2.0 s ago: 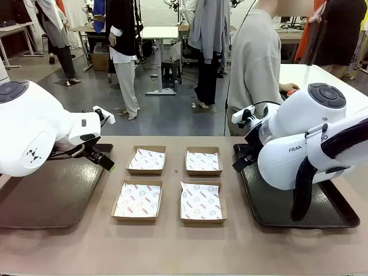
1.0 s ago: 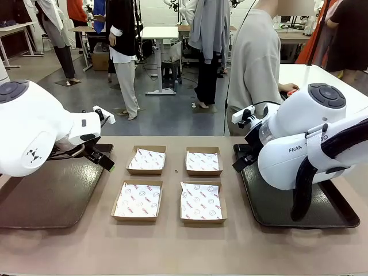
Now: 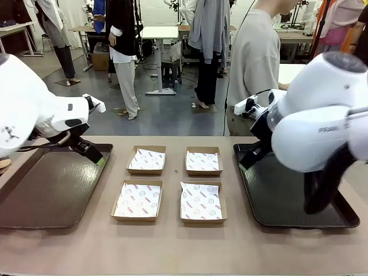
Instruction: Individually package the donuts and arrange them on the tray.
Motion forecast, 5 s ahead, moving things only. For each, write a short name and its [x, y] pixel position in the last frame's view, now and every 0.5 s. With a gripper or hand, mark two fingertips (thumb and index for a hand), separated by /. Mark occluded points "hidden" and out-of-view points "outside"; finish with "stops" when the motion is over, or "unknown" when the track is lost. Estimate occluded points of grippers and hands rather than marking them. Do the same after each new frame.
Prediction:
small black serving tray: hidden [297, 98] [295, 94] [294, 98] [274, 97] [237, 98] [199, 98] [188, 103] [183, 109] [178, 113] [172, 116]
chocolate sprinkled donut: hidden hidden hidden [301, 100] [269, 99] [228, 98] [188, 97] [174, 102] [168, 109] [163, 114] [157, 118]
yellow sprinkled donut: hidden [298, 98] [289, 93] [278, 95] [255, 91] [223, 90] [190, 89] [179, 92] [173, 97] [167, 101] [160, 105]
red glazed donut: hidden [292, 91] [286, 86] [285, 89] [273, 89] [243, 90] [213, 92] [204, 95] [200, 100] [196, 103] [190, 105]
purple donut with white sprinkles: hidden hidden [307, 86] [306, 92] [287, 95] [250, 97] [212, 99] [202, 104] [199, 110] [195, 115] [190, 117]
hand on the left: outside outside [301, 100]/[301, 105] [281, 102]/[281, 109] [244, 95]/[241, 101] [206, 92]/[203, 97] [169, 90]/[165, 93] [154, 94]/[150, 97] [145, 100]/[141, 104] [137, 105]/[133, 109] [129, 110]/[126, 113]
hand on the right: [293, 90]/[298, 89] [290, 86]/[296, 85] [287, 81]/[293, 80] [298, 87]/[302, 85] [293, 89]/[298, 89] [262, 94]/[267, 95] [231, 99]/[236, 101] [224, 103]/[229, 106] [222, 108]/[227, 111] [220, 112]/[225, 114] [214, 114]/[220, 116]
robot's left gripper: [100, 163]/[81, 150] [78, 171]/[61, 157] [78, 172]/[61, 158] [65, 144]/[57, 151] [27, 134]/[28, 158] [12, 136]/[13, 161] [8, 140]/[9, 165] stops
robot's right gripper: [261, 153]/[242, 167] [296, 167]/[276, 182] [297, 167]/[277, 182] [315, 166]/[302, 159] [353, 164]/[362, 136] [360, 177]/[367, 151] [362, 179]/[367, 154] stops

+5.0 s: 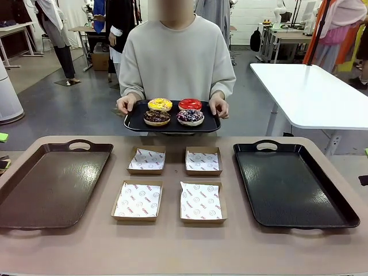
small black serving tray: [172, 116] [173, 113] [181, 112] [187, 111] [189, 109] [189, 106] stops
chocolate sprinkled donut: [157, 118] [158, 114] [166, 113] [172, 112] [174, 109] [175, 106] stops
yellow sprinkled donut: [160, 105] [160, 102] [169, 101] [175, 100] [176, 98] stops
red glazed donut: [190, 105] [190, 103] [198, 102] [202, 101] [204, 99] stops
purple donut with white sprinkles: [190, 117] [191, 114] [198, 113] [203, 112] [205, 109] [205, 106] stops
hand on the left: [129, 110]/[126, 113] [131, 108]/[128, 111] [140, 105]/[137, 109] [146, 104]/[143, 108] [149, 102]/[146, 106] [150, 101]/[147, 105] stops
hand on the right: [214, 114]/[220, 116] [214, 110]/[220, 113] [221, 110]/[226, 112] [226, 109]/[231, 111] [226, 106]/[231, 108] [226, 101]/[231, 104] [226, 101]/[231, 104] [226, 101]/[231, 104] outside outside outside
robot's right gripper: [360, 180]/[365, 155] [360, 180]/[365, 155] [359, 180]/[364, 154] [312, 133]/[303, 109] [256, 123]/[234, 110] [237, 138]/[213, 133] [234, 141]/[209, 137] [233, 142]/[209, 138] [232, 149]/[208, 146] [228, 151]/[205, 149] [231, 153]/[209, 151]

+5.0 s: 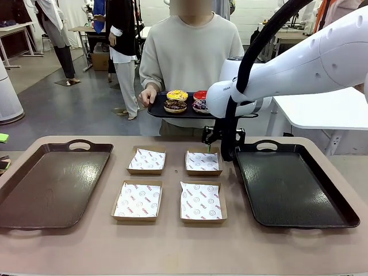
paper-lined cardboard box: [204, 161] [204, 161] [204, 161] [205, 162] [202, 154] [203, 144] [205, 134] [206, 126] stops
chocolate sprinkled donut: [175, 106] [175, 106] [174, 106] [173, 105] [173, 105] [172, 106] [171, 107] [171, 109] [172, 98] [197, 112] [201, 120]
yellow sprinkled donut: [177, 95] [176, 95] [176, 95] [175, 95] [175, 95] [175, 95] [174, 96] [174, 97] [174, 99] stops
hand on the left: [152, 102]/[147, 106] [151, 102]/[147, 106] [150, 102]/[146, 106] [149, 102]/[146, 106] [149, 101]/[146, 105] [159, 100]/[155, 105] [171, 98]/[167, 104] [181, 103]/[178, 109] [181, 95]/[174, 99] [206, 103]/[207, 109] [182, 97]/[179, 103]
robot's right gripper: [231, 153]/[209, 151] [230, 158]/[210, 157] [221, 161]/[218, 161] [221, 161]/[219, 161] [219, 155]/[218, 155] [223, 128]/[222, 128] [224, 121]/[224, 121] stops

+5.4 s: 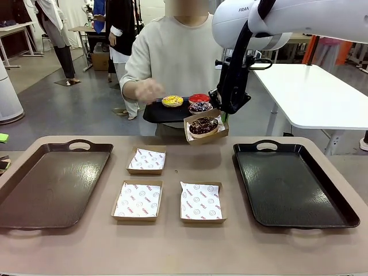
paper-lined cardboard box: [206, 127] [206, 127] [220, 126] [266, 130] [293, 146] [296, 158] [291, 162] [291, 162] [291, 162] [287, 158] [284, 155]
small black serving tray: [185, 110] [179, 111] [176, 111] [179, 109] [186, 107] [193, 106] [198, 106] [196, 106] [194, 105] [191, 105] [191, 105]
chocolate sprinkled donut: [204, 127] [204, 127] [217, 126] [259, 131] [287, 147] [289, 158] [284, 163] [284, 163] [284, 163] [281, 160] [278, 157]
yellow sprinkled donut: [173, 101] [167, 102] [163, 102] [166, 101] [173, 99] [180, 98] [185, 97] [183, 97] [180, 97] stops
red glazed donut: [200, 99] [193, 101] [190, 101] [193, 100] [200, 98] [207, 98] [212, 97] [209, 97] [207, 97] [205, 97] [204, 97]
purple donut with white sprinkles: [200, 108] [194, 110] [191, 110] [194, 108] [201, 106] [208, 105] [213, 105] [211, 105] [208, 105] [206, 105] [205, 105]
hand on the left: [162, 92]/[156, 99] [147, 102]/[142, 107] [138, 108]/[133, 111] [140, 106]/[136, 109] [148, 104]/[144, 107] [155, 101]/[151, 104] [160, 100]/[156, 104] [158, 101]/[153, 104] [155, 101]/[151, 104] [153, 101]/[149, 105] [152, 101]/[149, 104]
hand on the right: outside outside [214, 106]/[218, 109] [217, 105]/[221, 108] [223, 104]/[228, 107] [230, 104]/[235, 107] [235, 104]/[239, 107] [233, 104]/[237, 107] [230, 103]/[235, 107] stops
robot's left gripper: [7, 141]/[8, 166] [7, 141]/[8, 166] [22, 128]/[19, 153] [69, 103]/[52, 123] [113, 131]/[89, 137] [129, 146]/[106, 146] [134, 150]/[113, 148] [136, 151]/[115, 149] [136, 151]/[114, 149] [135, 151]/[113, 148] [138, 151]/[116, 148]
robot's right gripper: [224, 121]/[224, 121] [224, 121]/[224, 121] [233, 118]/[233, 118] [289, 126]/[289, 126] [314, 144]/[314, 144] [315, 158]/[314, 157] [309, 162]/[309, 162] [310, 162]/[309, 161] [310, 162]/[309, 161] [305, 158]/[305, 158] [301, 154]/[301, 154]

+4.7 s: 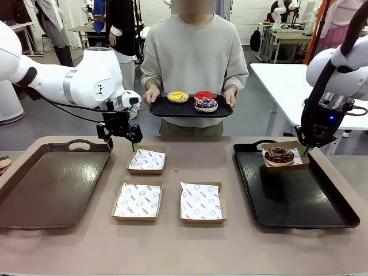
paper-lined cardboard box: [285, 155] [283, 155] [280, 156] [279, 158] [278, 159] [279, 161] stops
paper-lined cardboard box: [147, 160] [147, 160] [147, 160] [147, 160] [146, 160] [146, 160] [145, 160] [145, 160] [147, 151] [149, 118] [153, 111]
chocolate sprinkled donut: [279, 157] [278, 156] [275, 157] [273, 159] [273, 161] stops
hand on the left: [152, 101]/[149, 105] [152, 101]/[148, 104] [151, 101]/[148, 103] [151, 101]/[147, 103] [151, 101]/[147, 103] [150, 101]/[147, 103] [150, 101]/[147, 103] [150, 100]/[146, 103] [150, 99]/[146, 102] [151, 95]/[145, 99] [170, 94]/[165, 99]
robot's left gripper: [135, 151]/[113, 148] [140, 151]/[118, 149] [141, 153]/[119, 151] [140, 155]/[118, 154] [141, 156]/[119, 155] [136, 159]/[127, 158] [133, 159]/[130, 158] [132, 158]/[131, 158] [133, 146]/[133, 146] [133, 114]/[133, 114] [138, 103]/[137, 103]
robot's right gripper: [302, 155]/[302, 155] [300, 154]/[299, 154] [297, 154]/[297, 154] [295, 157]/[295, 156] [295, 157]/[294, 157] [307, 158]/[284, 153] [307, 158]/[285, 154] [308, 158]/[284, 153] [310, 152]/[289, 142] [355, 143]/[343, 122] outside

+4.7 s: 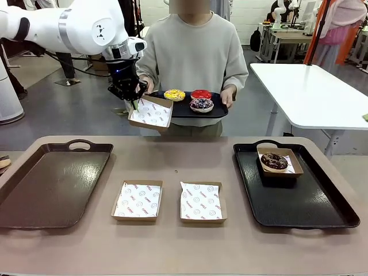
paper-lined cardboard box: [151, 113] [154, 109] [154, 108] [154, 109] [154, 109] [154, 109] [154, 109] [154, 109] [144, 112] [120, 119] [96, 125]
small black serving tray: [186, 105] [187, 106] [187, 107] [188, 107] [188, 107] [186, 108] [181, 110] [180, 110] [183, 109] [186, 109] [190, 108]
yellow sprinkled donut: [174, 95] [175, 97] [170, 82] [165, 94] [160, 105] [158, 112] [158, 112] [158, 112] [148, 114] [124, 122] [100, 129]
red glazed donut: [201, 95] [201, 97] [201, 97] [201, 97] [202, 97] [199, 99] [195, 101] [194, 101] [197, 100] [200, 100] [204, 100]
purple donut with white sprinkles: [201, 105] [202, 106] [202, 108] [203, 107] [203, 107] [200, 108] [196, 110] [195, 110] [198, 110] [202, 109] [206, 108]
hand on the left: [149, 93]/[144, 97] [183, 95]/[179, 99] [179, 79]/[174, 82] [171, 78]/[166, 82] [163, 77]/[158, 82] [155, 84]/[150, 89] [149, 99]/[145, 103] [146, 104]/[142, 108] [147, 104]/[144, 107] [150, 103]/[146, 106] [152, 102]/[148, 105]
hand on the right: [224, 103]/[229, 107] [225, 105]/[229, 108] [225, 106]/[229, 109] [225, 106]/[230, 109] [226, 105]/[230, 109] [223, 106]/[227, 110] [218, 109]/[223, 112] [217, 109]/[222, 112] [220, 108]/[225, 111] [224, 107]/[228, 110] [228, 107]/[232, 110]
robot's left gripper: [136, 108]/[135, 108] [139, 104]/[138, 104] [139, 103]/[138, 103] [139, 103]/[138, 103] [139, 103]/[138, 103] [139, 103]/[138, 103] [139, 103]/[138, 103] [139, 103]/[138, 103] [135, 101]/[135, 101] [106, 103]/[105, 103] [78, 118]/[77, 118]
robot's right gripper: outside/[365, 121] outside outside outside outside outside outside outside outside [334, 154]/[325, 133] [290, 157]/[273, 142]

